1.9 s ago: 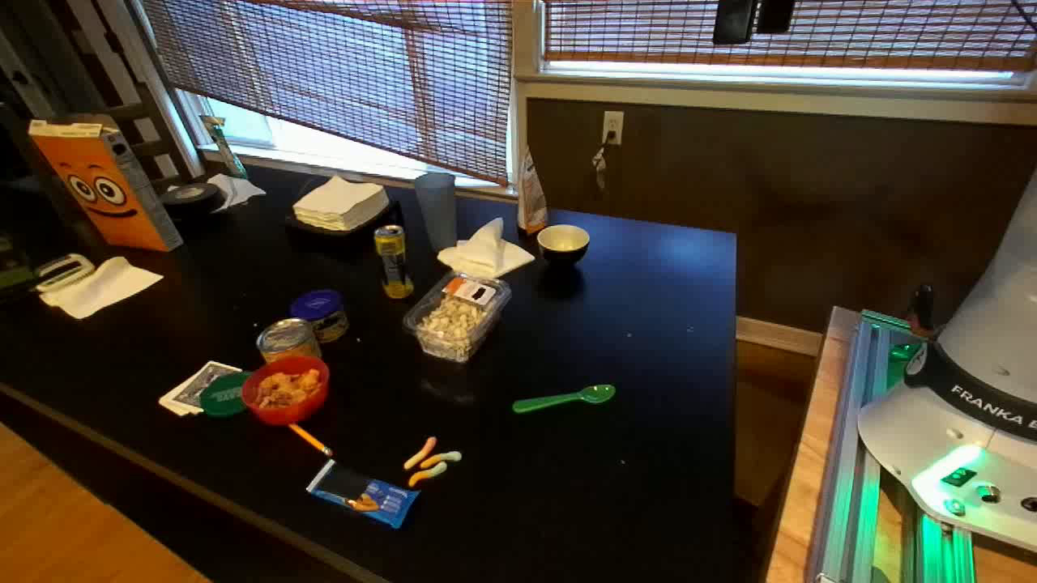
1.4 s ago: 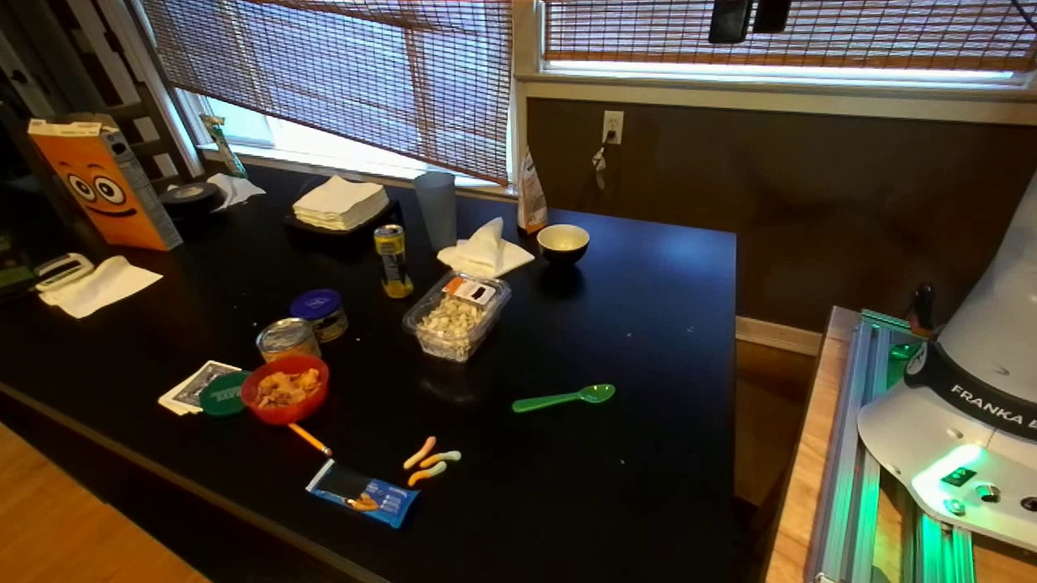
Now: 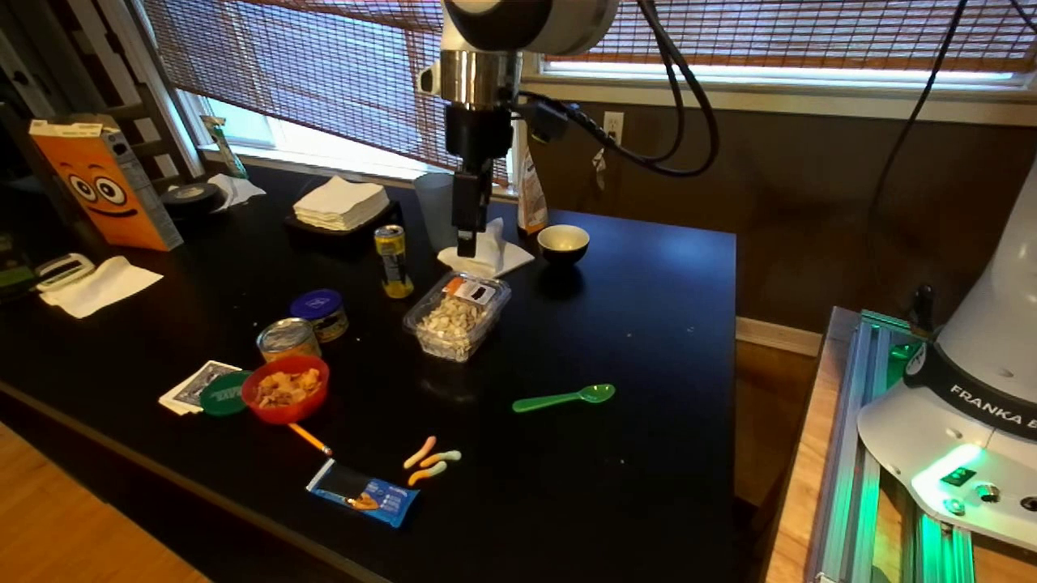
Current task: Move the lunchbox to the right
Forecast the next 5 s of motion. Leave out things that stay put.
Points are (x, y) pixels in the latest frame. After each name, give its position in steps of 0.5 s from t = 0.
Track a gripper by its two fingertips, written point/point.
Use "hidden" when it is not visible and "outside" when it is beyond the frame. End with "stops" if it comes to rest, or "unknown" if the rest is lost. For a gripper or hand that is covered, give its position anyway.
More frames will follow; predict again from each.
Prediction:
gripper: (479, 231)/(468, 254) (474, 230)/(462, 253) (464, 238)/(448, 256) (459, 256)/(445, 271) (462, 272)/(447, 284) (475, 275)/(461, 283) (469, 291)/(455, 296) (456, 292)/(448, 292) (455, 295)/(455, 295) (456, 297)/(456, 297) (454, 281)/(454, 281)

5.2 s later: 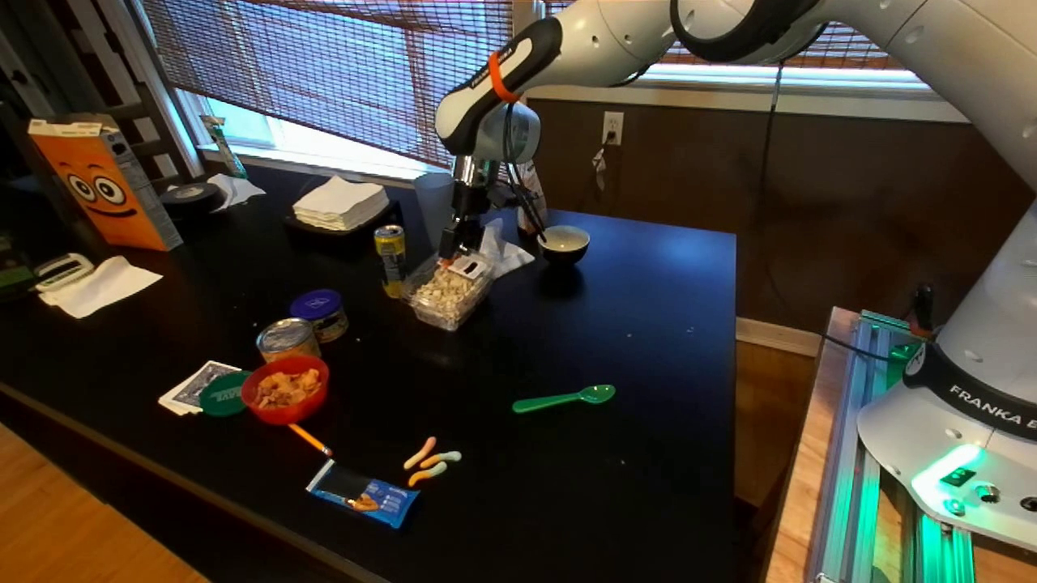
clear plastic lunchbox with food: (447, 290) (481, 297) (492, 303) (502, 308) stops
gripper: (460, 271)/(460, 271) (494, 280)/(494, 280) (523, 283)/(522, 284) (528, 266)/(516, 274) (524, 247)/(501, 261) (517, 254)/(503, 263) (517, 270)/(516, 270) (519, 276)/(519, 277) (518, 280)/(518, 280) (518, 279)/(517, 279) (511, 262)/(511, 262)

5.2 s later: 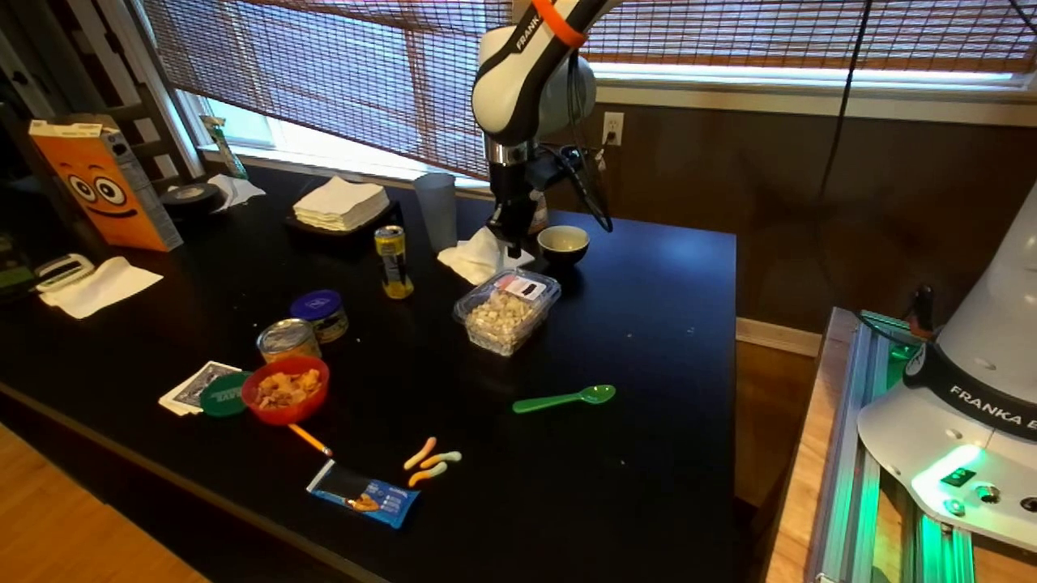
gripper: (515, 256)/(515, 256) (541, 256)/(541, 256) (537, 262)/(537, 262) (542, 285)/(542, 286) (541, 290)/(541, 290) (525, 278)/(525, 278) (500, 290)/(500, 290) (486, 303)/(486, 303) (476, 303)/(475, 303) (469, 296)/(469, 297) (480, 312)/(480, 312)

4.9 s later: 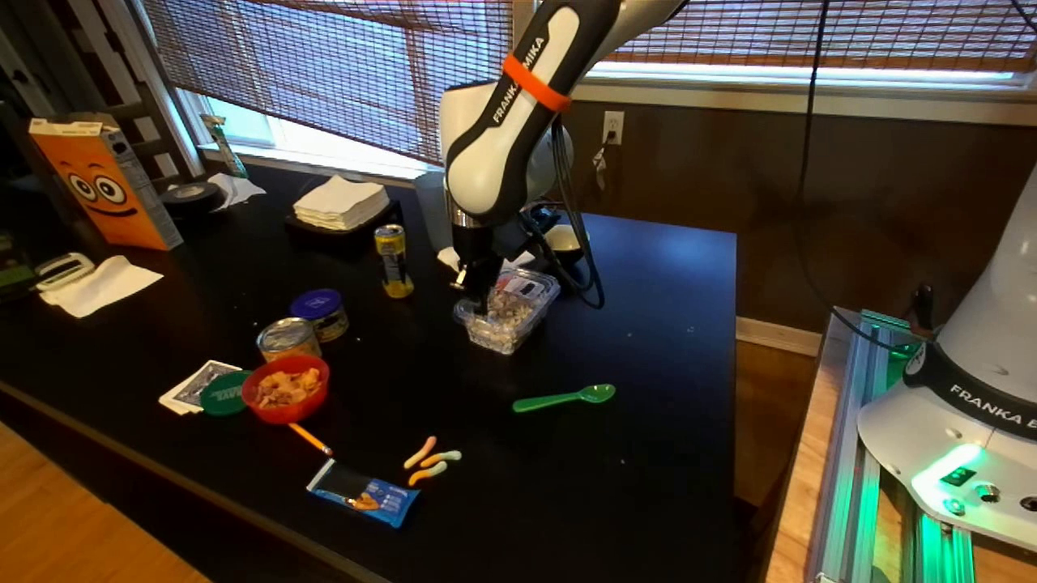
gripper: (481, 312)/(480, 313) (478, 310)/(477, 310) (463, 295)/(463, 295) (464, 299)/(464, 299) (469, 307)/(468, 307) (459, 290)/(459, 290) (445, 278)/(444, 278) (463, 305)/(462, 305) (465, 305)/(464, 306) (465, 297)/(464, 298) (462, 283)/(462, 283)

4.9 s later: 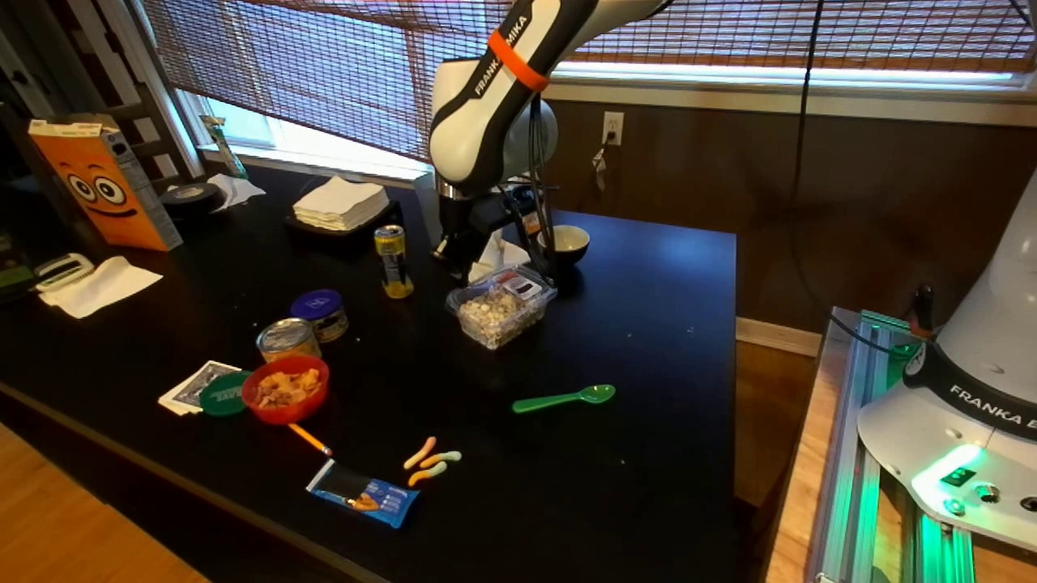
gripper: (462, 286)/(462, 286) (473, 294)/(472, 294) (477, 300)/(477, 300) (480, 302)/(480, 302) (481, 301)/(481, 301) (481, 301)/(481, 301) (482, 300)/(481, 300) (484, 301)/(483, 302) (485, 299)/(485, 299) (493, 283)/(493, 283) (505, 235)/(492, 243)

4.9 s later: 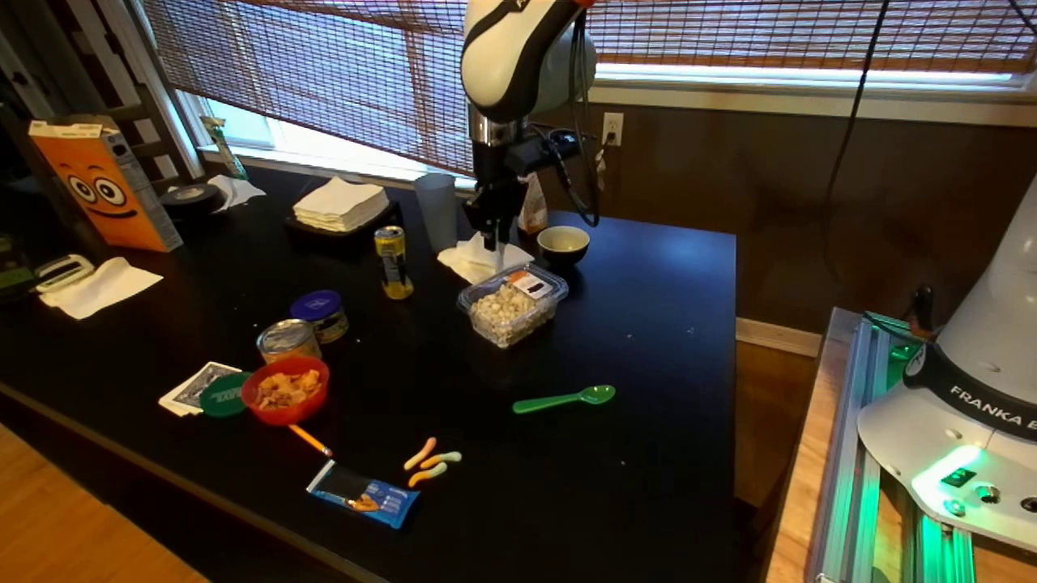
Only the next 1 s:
gripper: (503, 241)/(492, 248) (530, 214)/(503, 229) (539, 212)/(509, 230)

